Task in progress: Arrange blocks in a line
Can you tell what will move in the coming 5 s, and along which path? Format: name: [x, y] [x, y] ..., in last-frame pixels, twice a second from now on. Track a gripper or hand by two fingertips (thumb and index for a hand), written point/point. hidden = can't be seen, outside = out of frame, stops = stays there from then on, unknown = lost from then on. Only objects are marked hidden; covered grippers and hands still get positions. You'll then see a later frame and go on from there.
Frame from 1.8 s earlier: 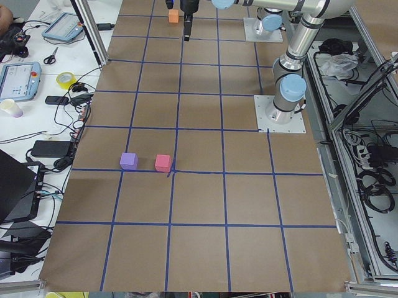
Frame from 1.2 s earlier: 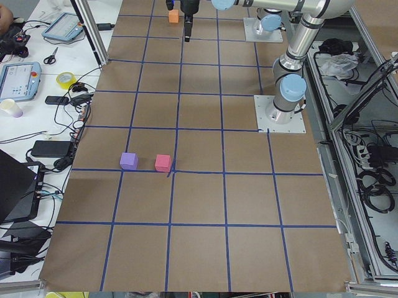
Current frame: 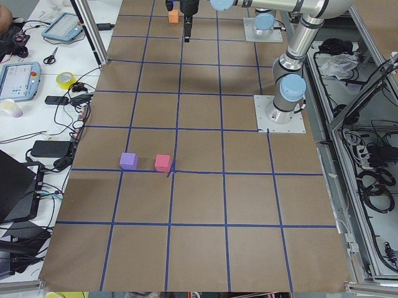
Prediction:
orange block: [173, 16] [173, 16] [173, 16] [173, 16] [173, 14] [169, 22] [164, 31] [166, 45] [168, 58] [169, 65] [169, 65]
robot's right gripper: outside [168, 5]/outside [171, 16]/[172, 9] [174, 20]/[174, 13] [173, 19]/[173, 15] [168, 19]/[169, 15] [164, 36]/[165, 31] [166, 57]/[166, 52] [169, 66]/[170, 61] [170, 70]/[171, 65] [170, 70]/[171, 65]

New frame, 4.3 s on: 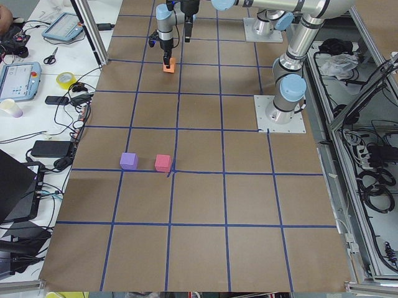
robot's left gripper: [187, 43]/[187, 30] [188, 44]/[188, 31] [188, 44]/[189, 32] [188, 44]/[189, 32] [188, 44]/[189, 32] [189, 44]/[189, 32] [187, 47]/[187, 34] [172, 69]/[172, 56] [164, 82]/[164, 70] [162, 69]/[161, 58] [165, 66]/[165, 56]
robot's right gripper: [170, 69]/[171, 63] [170, 71]/[171, 65] [170, 69]/[171, 64] [171, 69]/[172, 63] [171, 68]/[172, 62] [169, 66]/[170, 56] [166, 42]/[168, 33] [176, 12]/[177, 4] outside outside outside

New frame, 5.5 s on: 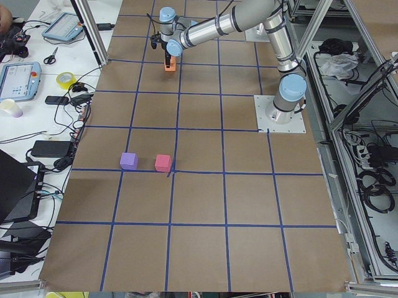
orange block: [170, 63] [170, 64] [169, 65] [166, 67] [158, 77] [147, 99] [145, 122] [143, 145] [142, 150] [142, 152] [142, 154]
robot's left gripper: [168, 68]/[169, 58] [169, 71]/[169, 61] [169, 70]/[169, 63] [168, 68]/[169, 62] [157, 82]/[157, 76] [144, 108]/[144, 101] [137, 134]/[139, 126] [139, 153]/[141, 145] [135, 159]/[137, 150] [140, 161]/[142, 153] [139, 161]/[141, 152]

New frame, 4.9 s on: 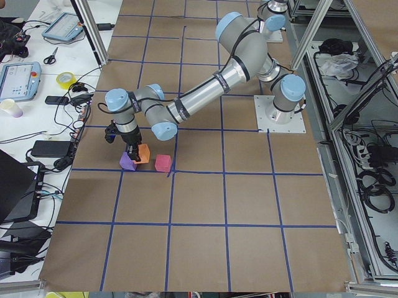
orange block: [142, 154] [144, 155] [146, 156] [147, 159] stops
human hand: outside outside outside outside outside [6, 30]/[16, 33] [10, 32]/[17, 34] [14, 34]/[20, 34] outside outside outside
robot's left gripper: [139, 161]/[140, 152] [142, 162]/[144, 153] [143, 162]/[144, 153] [141, 166]/[143, 157] [146, 169]/[147, 160] [144, 169]/[146, 159] [139, 167]/[142, 151] [146, 134]/[149, 118] [162, 83]/[164, 69] [174, 55]/[174, 42] [179, 42]/[180, 32]

